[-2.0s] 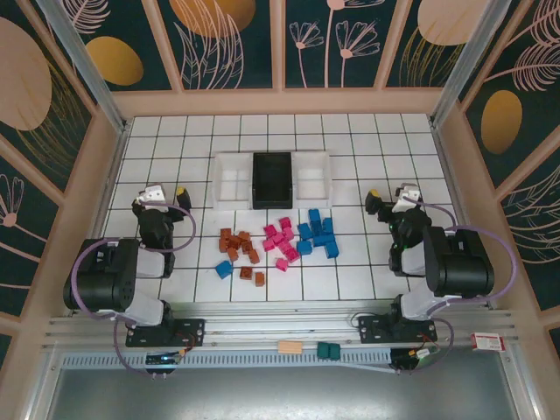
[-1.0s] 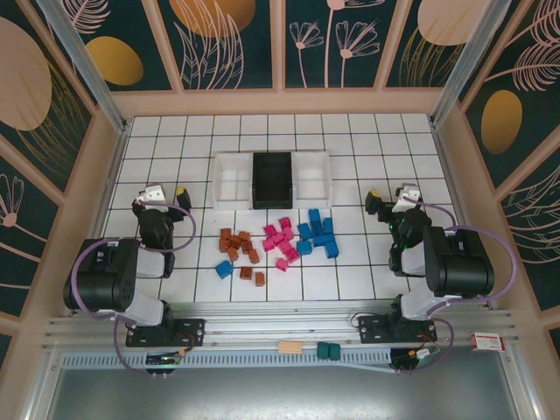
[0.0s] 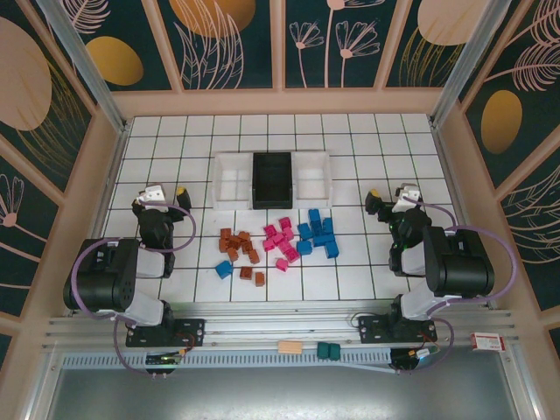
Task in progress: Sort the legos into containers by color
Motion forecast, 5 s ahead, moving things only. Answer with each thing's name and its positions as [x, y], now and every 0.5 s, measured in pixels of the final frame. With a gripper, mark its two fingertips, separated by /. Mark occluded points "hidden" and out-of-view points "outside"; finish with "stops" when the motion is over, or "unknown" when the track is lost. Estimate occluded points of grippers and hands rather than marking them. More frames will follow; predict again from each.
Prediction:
robot's left gripper: [147, 195]/[178, 189] [147, 195]/[178, 189] [147, 195]/[178, 189] [147, 195]/[178, 189] [147, 195]/[178, 189] [145, 177]/[176, 171] [133, 181]/[165, 171] [124, 181]/[141, 159] [130, 179]/[145, 159] [148, 184]/[163, 167] [169, 206]/[185, 192]
robot's right gripper: [375, 190]/[404, 192] [375, 190]/[404, 192] [375, 190]/[404, 192] [376, 190]/[405, 192] [376, 190]/[405, 192] [377, 189]/[406, 192] [385, 174]/[414, 180] [398, 161]/[421, 177] [378, 158]/[402, 174] [370, 172]/[395, 185] [328, 218]/[349, 222]

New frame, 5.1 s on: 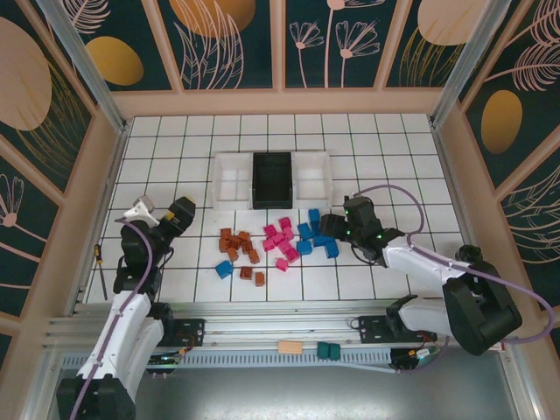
blue lego brick: [332, 250] hidden hidden hidden hidden [306, 180] stops
robot's left gripper: [173, 213]/[189, 198] [194, 221]/[212, 209] [192, 213]/[211, 202] [194, 209]/[213, 198] [190, 215]/[210, 202] [192, 224]/[211, 212] [206, 255]/[228, 246] [209, 270]/[230, 264] [213, 267]/[227, 263] [235, 223]/[248, 221] [298, 160]/[310, 160]
robot's right gripper: [325, 223]/[345, 226] [324, 241]/[343, 242] [328, 249]/[339, 249] [321, 209]/[331, 209] [321, 167]/[329, 169] [308, 165]/[324, 167] [311, 172]/[328, 174] [315, 174]/[331, 176] [317, 174]/[334, 176] [323, 173]/[340, 177] [334, 181]/[351, 185]

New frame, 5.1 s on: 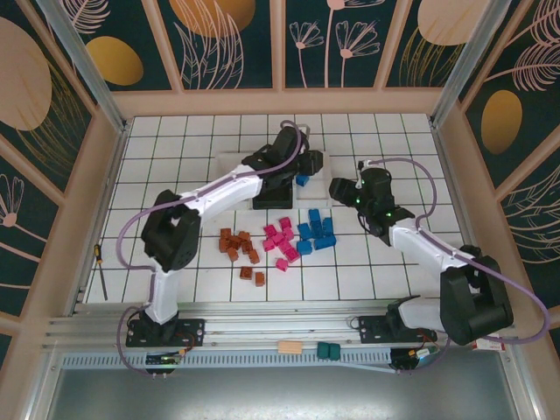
pink lego brick: [282, 264] [282, 264] [282, 264] [282, 264] hidden hidden hidden hidden hidden hidden [276, 185]
robot's left gripper: [304, 159]/[316, 159] [309, 156]/[324, 156] [300, 147]/[326, 146] [246, 161]/[276, 159] [210, 195]/[241, 190] [208, 199]/[239, 193] [208, 199]/[239, 193] [208, 199]/[238, 194] [206, 204]/[236, 198] [207, 222]/[235, 216] [218, 247]/[239, 242]
robot's right gripper: [335, 183]/[352, 187] [339, 190]/[356, 194] [331, 192]/[349, 195] [286, 240]/[301, 234] [276, 260]/[286, 254] [273, 265]/[283, 258] [273, 264]/[283, 257] [276, 261]/[282, 257] [285, 192]/[290, 190] [275, 170]/[286, 168] [280, 170]/[297, 167]

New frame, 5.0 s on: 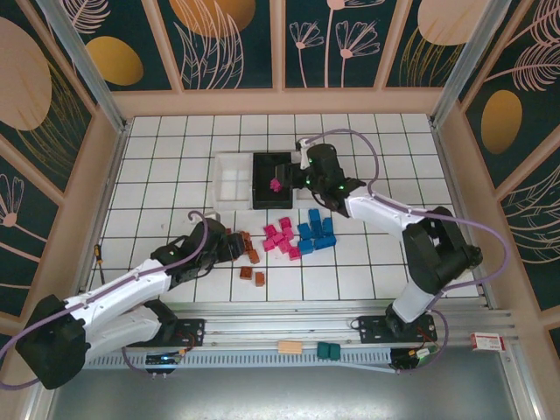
brown lego brick: [260, 279] [260, 279] [260, 279] [260, 279] [260, 279] [260, 279] hidden hidden hidden hidden [233, 189]
robot's left gripper: [218, 246]/[239, 242] [225, 255]/[239, 251] [226, 253]/[233, 252] [234, 206]/[241, 204] [239, 169]/[244, 167] [236, 170]/[258, 163] [210, 162]/[237, 152] [192, 190]/[219, 179] [189, 202]/[216, 191] [192, 224]/[217, 213] [202, 240]/[225, 231]
robot's right gripper: [280, 170]/[297, 167] [284, 175]/[302, 173] [284, 174]/[301, 172] [290, 181]/[306, 179] [305, 198]/[321, 196] [308, 213]/[324, 212] [263, 267]/[278, 257] [254, 284]/[269, 271] [261, 273]/[267, 268] [243, 182]/[250, 179] [227, 172]/[240, 168]

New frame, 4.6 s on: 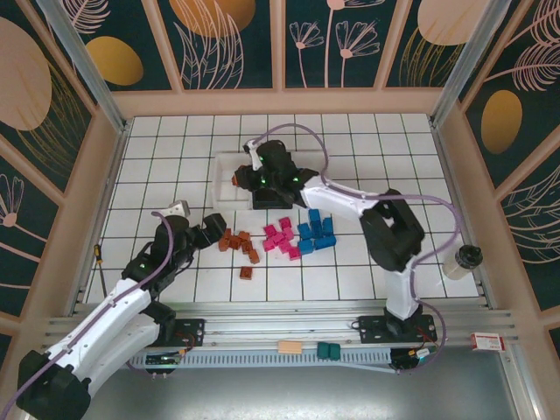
brown lego brick: hidden [233, 189] [229, 195] [227, 199] [227, 199] hidden hidden [227, 199] hidden hidden hidden
brown lego brick: [246, 273] [246, 273] hidden hidden hidden hidden hidden [237, 184] stops
robot's left gripper: [194, 229]/[219, 218] [204, 245]/[227, 236] [228, 264]/[251, 262] [238, 270]/[255, 271] [243, 265]/[251, 265] [239, 188]/[248, 187] [231, 172]/[245, 171] [220, 153]/[250, 146] [206, 189]/[233, 181] [206, 202]/[233, 194] [206, 206]/[233, 197]
robot's right gripper: [238, 175]/[246, 172] [225, 170]/[241, 166] [254, 177]/[271, 174] [275, 179]/[292, 177] [281, 178]/[298, 176] [292, 183]/[309, 182] [299, 189]/[317, 189] [307, 210]/[325, 211] [320, 220]/[336, 222] [325, 220]/[339, 223] [327, 224]/[333, 225]

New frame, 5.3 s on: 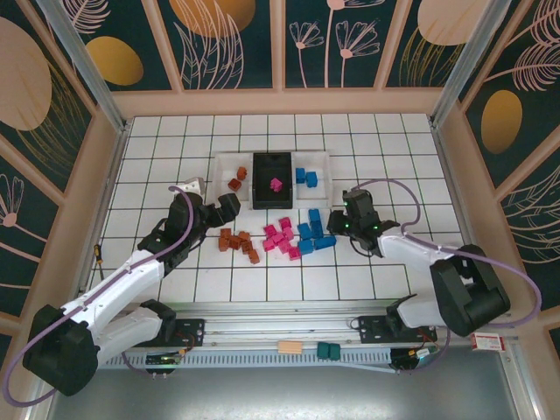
blue lego brick: [332, 225] [329, 224] hidden hidden hidden hidden [313, 190] [317, 191] stops
robot's left gripper: [206, 206]/[233, 198] [205, 210]/[231, 202] [204, 213]/[230, 205] [204, 215]/[230, 207] [202, 216]/[229, 208] [200, 222]/[226, 214] [207, 242]/[225, 236] [214, 246]/[227, 242] [217, 241]/[223, 239] [232, 176]/[237, 174] [228, 174]/[244, 170]
robot's right gripper: [333, 219]/[336, 220] [325, 201]/[339, 204] [325, 217]/[338, 221] [332, 220]/[343, 224] [332, 202]/[340, 203] [304, 173]/[313, 174] [302, 165]/[318, 167] [305, 172]/[321, 174] [306, 173]/[322, 174] [307, 184]/[322, 185] [303, 203]/[318, 202]

